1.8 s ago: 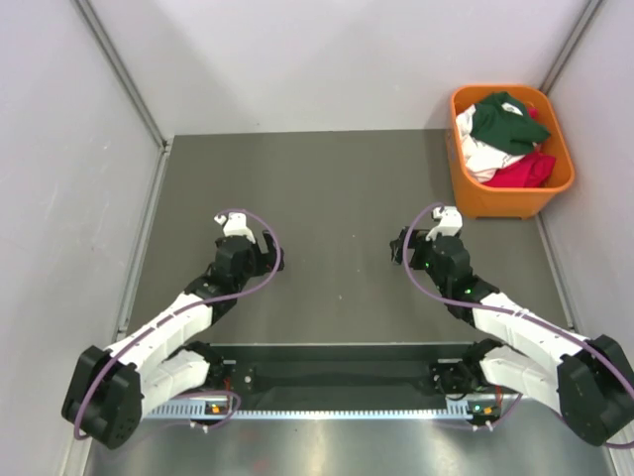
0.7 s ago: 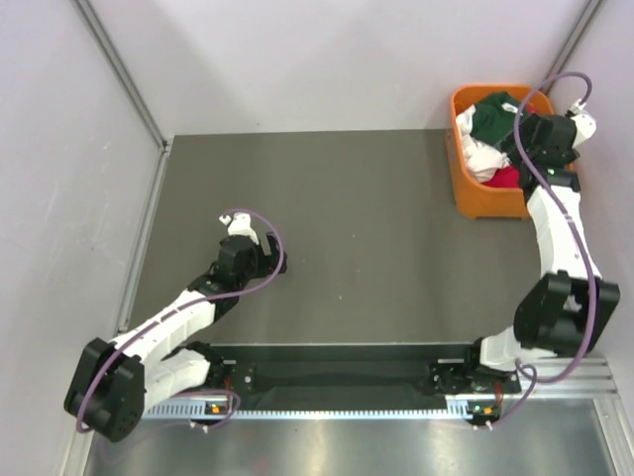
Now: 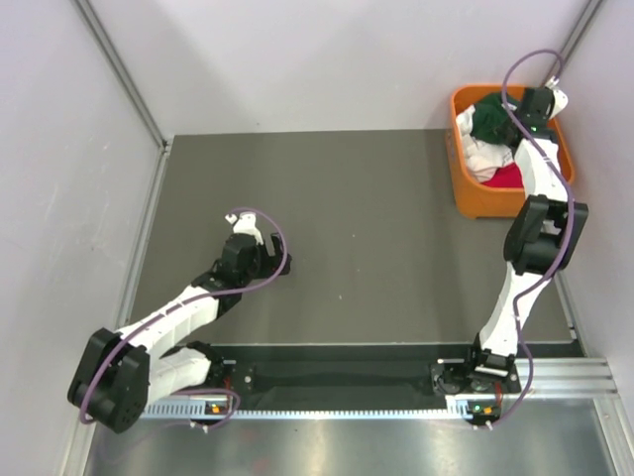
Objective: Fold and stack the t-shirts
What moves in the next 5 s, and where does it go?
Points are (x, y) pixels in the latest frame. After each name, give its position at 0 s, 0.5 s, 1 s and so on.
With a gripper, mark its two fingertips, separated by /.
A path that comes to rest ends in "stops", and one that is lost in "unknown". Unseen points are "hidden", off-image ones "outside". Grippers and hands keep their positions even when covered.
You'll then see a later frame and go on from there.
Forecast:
white and green t-shirt: (498, 137) (485, 126) (388, 187) (342, 240) (345, 255) (345, 255) (345, 255) (345, 255) (356, 245) (366, 239) (369, 239)
robot's left gripper: (261, 260)/(290, 257) (262, 261)/(290, 258) (252, 250)/(281, 246) (248, 253)/(278, 247) (267, 265)/(294, 261) (265, 268)/(291, 265) (263, 268)/(290, 265) (263, 268)/(290, 265) (278, 275)/(305, 275) (293, 271)/(318, 275) (299, 267)/(326, 275)
robot's right gripper: (502, 132)/(504, 134) (497, 92)/(498, 93) (375, 113)/(376, 113) (368, 173)/(399, 172) (383, 209)/(408, 210) (378, 227)/(397, 229) (385, 236)/(397, 239) (391, 230)/(391, 230) (419, 169)/(420, 169) (458, 136)/(459, 136) (453, 143)/(453, 143)

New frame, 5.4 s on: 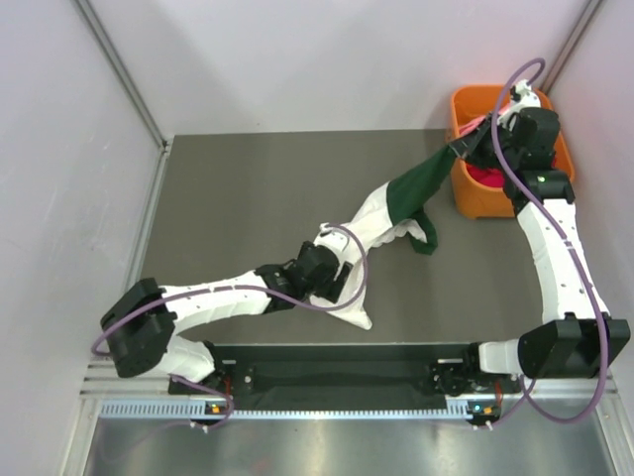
white and green t-shirt: (369, 239) (369, 239) (369, 239) (368, 239) (368, 239) (371, 234) (355, 201) (341, 226) (337, 249) (338, 214) (353, 236)
robot's left gripper: (314, 271)/(339, 284) (314, 276)/(323, 281) (316, 279)/(324, 283) (322, 283)/(334, 290) (315, 282)/(319, 284) (303, 263)/(303, 263) (258, 189)/(258, 189) (156, 177)/(156, 177) (242, 178)/(242, 178) (219, 164)/(219, 164) (279, 262)/(279, 262)
robot's right gripper: (454, 143)/(454, 143) (456, 146)/(456, 146) (456, 146)/(456, 146) (456, 146)/(456, 146) (456, 147)/(456, 147) (455, 146)/(455, 146) (455, 106)/(456, 106) (546, 160)/(546, 160) (499, 104)/(499, 104) (510, 91)/(510, 91) (472, 173)/(472, 173)

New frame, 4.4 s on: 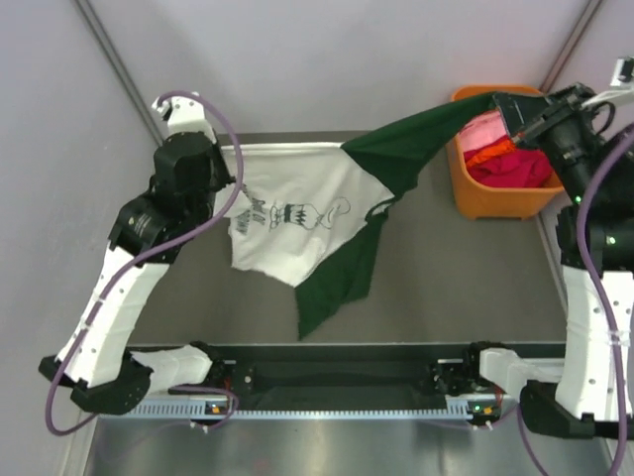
white and green t-shirt: (336, 210) (351, 233) (361, 247) (362, 246) (363, 246) (363, 246) (363, 246) (362, 246) (363, 244) (371, 238) (360, 246)
robot's left gripper: (216, 156)/(216, 156) (274, 256)/(274, 256) (306, 271)/(306, 271) (322, 255)/(339, 257) (292, 255)/(316, 259) (297, 286)/(315, 292) (292, 295)/(307, 300) (305, 294)/(305, 294) (285, 261)/(285, 261) (267, 205)/(267, 205) (199, 160)/(199, 160)
robot's right gripper: (501, 91)/(501, 91) (477, 162)/(477, 162) (470, 185)/(470, 185) (477, 184)/(477, 184) (480, 185)/(480, 185) (480, 185)/(480, 185) (478, 187)/(478, 187) (477, 189)/(477, 189) (467, 189)/(467, 189) (465, 148)/(465, 148) (515, 137)/(515, 137)

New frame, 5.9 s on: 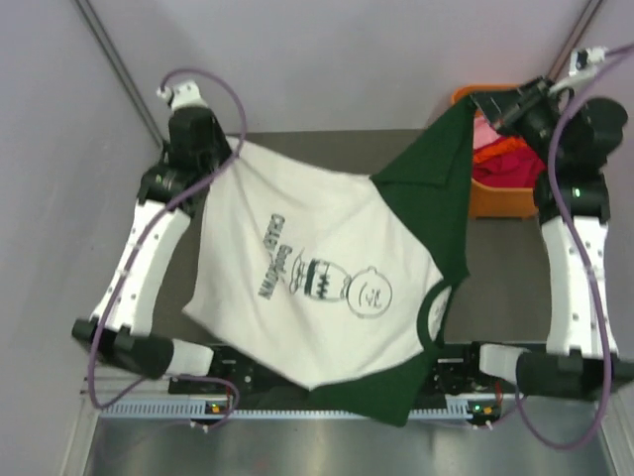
white and green t-shirt: (340, 262) (325, 194) (315, 147) (322, 190) (321, 207) (317, 207) (314, 202) (313, 200) stops
robot's left gripper: (221, 145)/(221, 145) (177, 55)/(177, 55) (231, 194)/(231, 194) (230, 237)/(230, 237) (228, 257)/(228, 257) (223, 259)/(223, 259) (220, 256)/(220, 256) (223, 247)/(223, 247) (218, 242)/(226, 233) (197, 241)/(217, 219) (218, 267)/(235, 247)
robot's right gripper: (476, 91)/(477, 92) outside (445, 142)/(445, 142) (457, 206)/(457, 206) (452, 230)/(452, 230) (434, 205)/(434, 205) (425, 159)/(425, 159) (410, 144)/(411, 144) (382, 130)/(408, 136) (396, 166)/(417, 173) (411, 218)/(426, 231)

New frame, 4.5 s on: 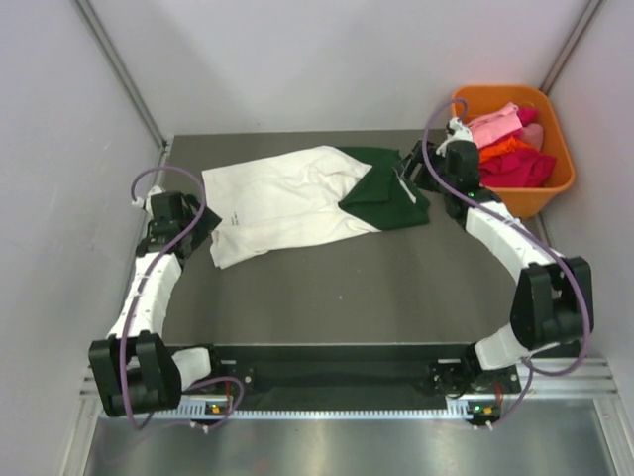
white and green t-shirt: (311, 198) (311, 198) (311, 198) (313, 200) (325, 210) (330, 211) (330, 211) (332, 211) (332, 201) (331, 177) (357, 187)
robot's left gripper: (197, 241)/(217, 219) (218, 267)/(235, 247) (221, 268)/(236, 249) (212, 271)/(227, 251) (224, 284)/(236, 266) (227, 276)/(235, 260) (226, 265)/(232, 250) (232, 256)/(232, 256) (218, 225)/(218, 225) (179, 145)/(179, 145) (179, 141)/(179, 141)
robot's right gripper: (396, 166)/(417, 173) (411, 218)/(426, 231) (412, 213)/(421, 226) (425, 212)/(425, 212) (448, 235)/(448, 235) (447, 243)/(447, 243) (448, 240)/(448, 240) (452, 244)/(452, 244) (460, 204)/(460, 205) (521, 139)/(521, 139) (544, 123)/(544, 123)

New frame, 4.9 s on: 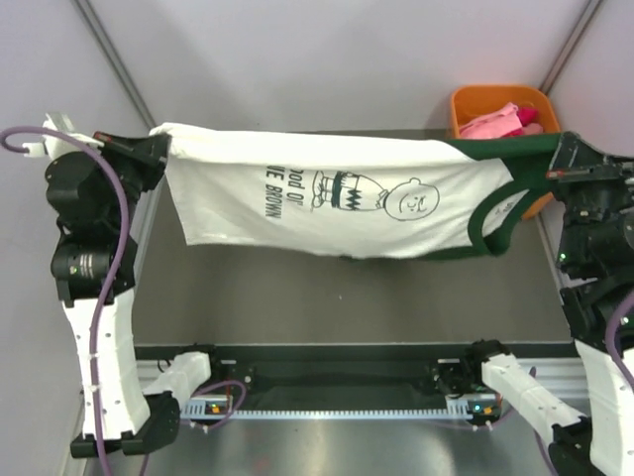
white and green t-shirt: (355, 194) (364, 166) (351, 104) (336, 201) (336, 222) stops
robot's left gripper: (165, 136)/(165, 136) (209, 121)/(209, 121) (197, 103)/(197, 103) (230, 240)/(230, 240) (218, 283)/(222, 276) (200, 273)/(215, 254) (220, 264)/(230, 254) (218, 252)/(227, 243) (220, 256)/(229, 248) stops
robot's right gripper: (569, 131)/(570, 131) (515, 91)/(515, 91) (501, 54)/(501, 54) (447, 218)/(447, 218) (460, 255)/(469, 269) (437, 247)/(456, 259) (398, 216)/(416, 219) (378, 207)/(394, 207) (364, 200)/(377, 200) (360, 214)/(370, 213) (365, 213)/(365, 213)

